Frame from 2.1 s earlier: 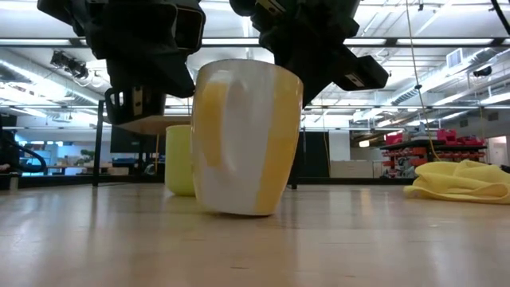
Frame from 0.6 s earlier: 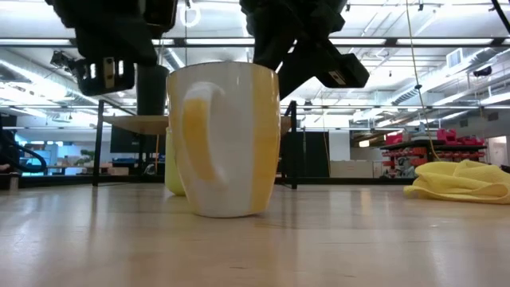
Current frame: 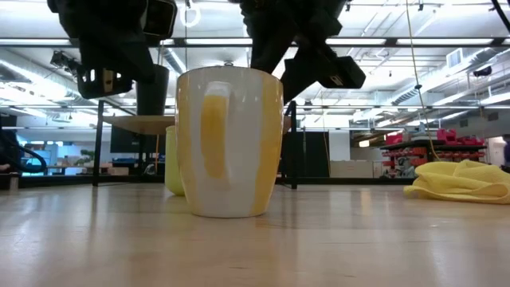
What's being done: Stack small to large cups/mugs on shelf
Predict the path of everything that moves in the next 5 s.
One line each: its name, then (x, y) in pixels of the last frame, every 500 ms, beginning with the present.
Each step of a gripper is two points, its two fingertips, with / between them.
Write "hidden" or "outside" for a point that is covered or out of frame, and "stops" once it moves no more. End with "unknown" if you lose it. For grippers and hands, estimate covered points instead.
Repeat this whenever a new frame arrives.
white and yellow striped mug: (229, 140) (229, 140) (229, 140) (218, 139) (206, 138) (182, 138) (156, 139) (134, 140) (116, 142) stops
robot's left gripper: (147, 80)/(148, 76) (145, 84)/(145, 81) (144, 86)/(144, 84) (143, 87)/(143, 85) (141, 91)/(142, 87) (132, 83)/(132, 78) (120, 72)/(121, 66) (96, 74)/(97, 69) (99, 66)/(99, 61) (97, 64)/(97, 63) (106, 45)/(106, 44)
robot's right gripper: (252, 100)/(271, 114) (275, 61)/(293, 77) (365, 16)/(370, 21) (341, 116)/(341, 116) (278, 149)/(279, 150) (232, 145)/(232, 145) (232, 126)/(232, 126) (140, 136)/(140, 136) (126, 144)/(126, 144) (130, 144)/(130, 144) (163, 104)/(163, 104)

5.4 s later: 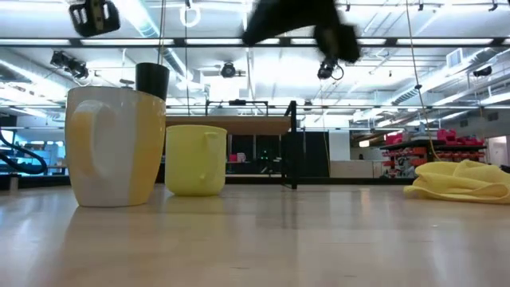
white and yellow striped mug: (115, 145) (115, 145) (115, 145) (115, 145) (126, 140) (150, 113) (176, 49) (207, 55) (218, 66) (212, 78) (212, 90)
robot's left gripper: outside (105, 86)/(107, 82) (118, 90)/(125, 83) (112, 117)/(118, 111) (118, 126)/(123, 122) (135, 110)/(136, 109) (163, 42)/(164, 42) (191, 51)/(192, 51) (207, 59)/(208, 59) (199, 66)/(200, 65) (203, 82)/(204, 82)
robot's right gripper: (244, 44)/(244, 45) (347, 30)/(347, 30) (367, 23)/(367, 24) (368, 26)/(368, 27) (369, 27)/(369, 28) (369, 28)/(370, 28) (371, 28)/(371, 28) (366, 32)/(366, 32) (339, 47)/(339, 48) (322, 51)/(322, 51) (319, 49)/(320, 49)

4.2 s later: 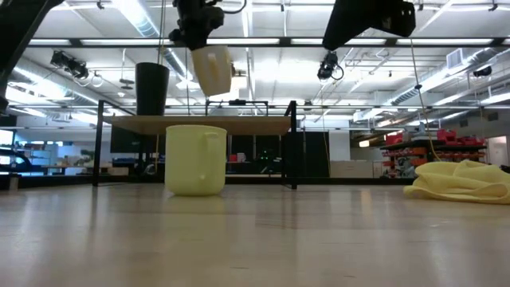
white and yellow striped mug: (213, 70) (212, 83) (211, 95) (212, 95) (212, 95) (214, 93) (210, 93) stops
robot's left gripper: (203, 63)/(204, 62) (200, 72)/(201, 71) (204, 87)/(204, 87) (202, 88)/(203, 88) (204, 88)/(204, 87) (205, 87)/(206, 87) (205, 88)/(207, 87) (191, 89)/(193, 88) (194, 86)/(197, 85) (185, 61)/(189, 59) (175, 7)/(179, 3)
robot's right gripper: (330, 49)/(330, 49) (319, 49)/(320, 49) (319, 49)/(320, 49) (319, 49)/(320, 49) (319, 49)/(320, 49) (320, 49)/(320, 49) (321, 48)/(321, 49) (321, 48)/(321, 49) (321, 48)/(321, 49) (305, 55)/(305, 55) (256, 45)/(256, 45)

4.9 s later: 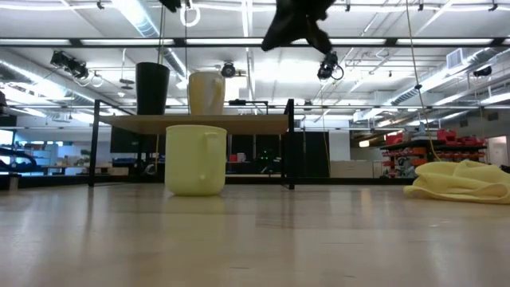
robot's left gripper: (176, 15)/(180, 11) outside (183, 53)/(186, 52) (200, 83)/(202, 82) (189, 88)/(190, 88) (186, 90)/(187, 90) (186, 90)/(187, 90) (186, 90)/(187, 90) (175, 89)/(176, 89) (140, 83)/(141, 82) (119, 68)/(119, 67)
robot's right gripper: (263, 52)/(264, 52) (243, 63)/(243, 63) (244, 72)/(244, 72) (235, 87)/(235, 87) (216, 85)/(216, 85) (213, 85)/(213, 85) (210, 80)/(210, 80) (210, 80)/(210, 80) (235, 44)/(236, 45) (287, 57)/(288, 58) (295, 121)/(295, 121)

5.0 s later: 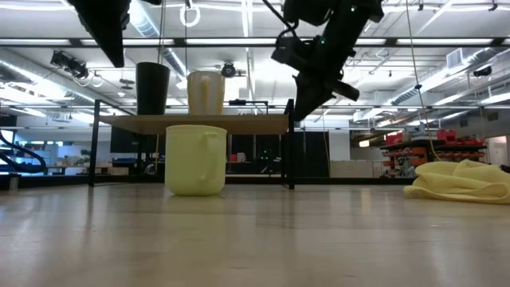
robot's left gripper: (119, 68)/(119, 67) (125, 68)/(125, 68) (129, 70)/(129, 70) (125, 50)/(126, 49) (129, 39)/(130, 39) (128, 40)/(129, 40) (125, 42)/(125, 42) (125, 39)/(125, 38) (120, 51)/(121, 50) (122, 82)/(124, 82) (146, 96)/(149, 95)
robot's right gripper: (295, 121)/(295, 121) (292, 126)/(292, 126) (281, 119)/(281, 119) (247, 66)/(247, 66) (218, 76)/(218, 76) (211, 86)/(211, 86) (242, 41)/(243, 42) (231, 34)/(235, 41) (224, 94)/(231, 100) (222, 111)/(229, 116) (244, 111)/(250, 115)

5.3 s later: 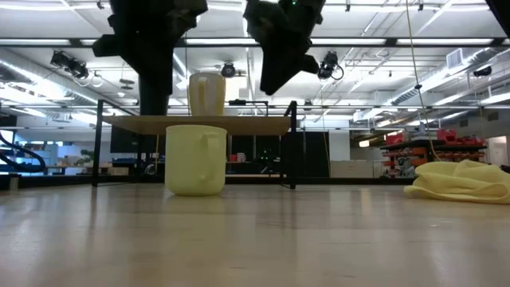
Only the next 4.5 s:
pale yellow-green mug: (195, 160) (195, 160) (195, 160) (195, 160) (195, 160) (196, 160) (203, 156) (222, 132) (240, 108) (263, 88)
robot's left gripper: (163, 96)/(167, 95) (140, 100)/(142, 99) (132, 114)/(134, 113) (172, 106)/(176, 103) (175, 124)/(181, 120) (175, 138)/(182, 133) (177, 142)/(183, 139) (197, 134)/(197, 134) (217, 110)/(218, 110) (246, 75)/(246, 75)
robot's right gripper: (263, 93)/(269, 97) (264, 82)/(270, 86) (267, 78)/(272, 83) (266, 77)/(271, 82) (271, 79)/(276, 84) (271, 79)/(276, 84) (272, 80)/(277, 84) (295, 71)/(300, 76) (313, 62)/(317, 66) (326, 38)/(330, 41)

